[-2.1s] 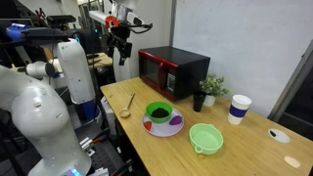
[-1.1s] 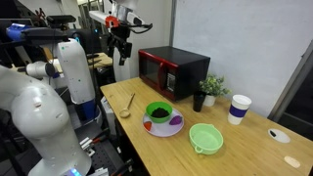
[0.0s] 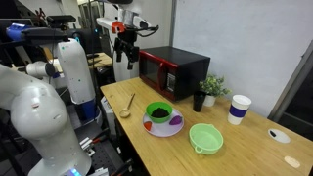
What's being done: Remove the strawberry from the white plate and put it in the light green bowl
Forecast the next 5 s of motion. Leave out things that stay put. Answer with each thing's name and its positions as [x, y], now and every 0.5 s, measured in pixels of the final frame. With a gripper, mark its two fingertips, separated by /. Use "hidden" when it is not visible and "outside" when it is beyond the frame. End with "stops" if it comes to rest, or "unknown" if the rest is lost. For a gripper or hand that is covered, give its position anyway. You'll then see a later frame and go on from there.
gripper: [130, 69]/[120, 62] [158, 95]/[147, 87] [170, 115]/[160, 105] [170, 115]/[160, 105] [170, 115]/[160, 105] [163, 111]/[152, 101] [154, 111]/[140, 102] [154, 115]/[140, 107] [158, 119]/[144, 111] [157, 124]/[143, 116] [157, 127]/[144, 119]

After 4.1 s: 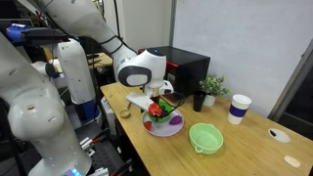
red strawberry: [148, 126] [148, 126] [148, 126] [148, 126] [148, 125] [148, 124] [148, 124] [149, 123] [150, 122] [152, 117] [156, 117]
dark green bowl with black contents: [159, 112] [159, 112] [159, 112] [159, 112] [160, 112] [161, 113] [163, 113] [164, 112] [165, 112] [166, 110] [167, 110]
gripper: [157, 120]/[143, 113] [157, 125]/[143, 117] [157, 127]/[144, 119] [155, 126]/[143, 118] [153, 127]/[141, 118] [152, 129]/[141, 120] [150, 126]/[144, 122] [151, 126]/[145, 121] [152, 124]/[147, 120] [156, 118]/[150, 114] [156, 117]/[150, 114]

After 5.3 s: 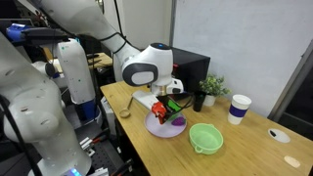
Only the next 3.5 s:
red strawberry: [161, 120] [188, 127] [203, 132] [208, 134] [202, 137] [199, 139] stops
gripper: [164, 122]/[158, 117] [191, 129]/[185, 123] [213, 137]/[206, 130] [211, 136]/[206, 130] [207, 141]/[202, 134] [210, 141]/[201, 128] [217, 117]/[205, 106] [196, 86]/[183, 77]

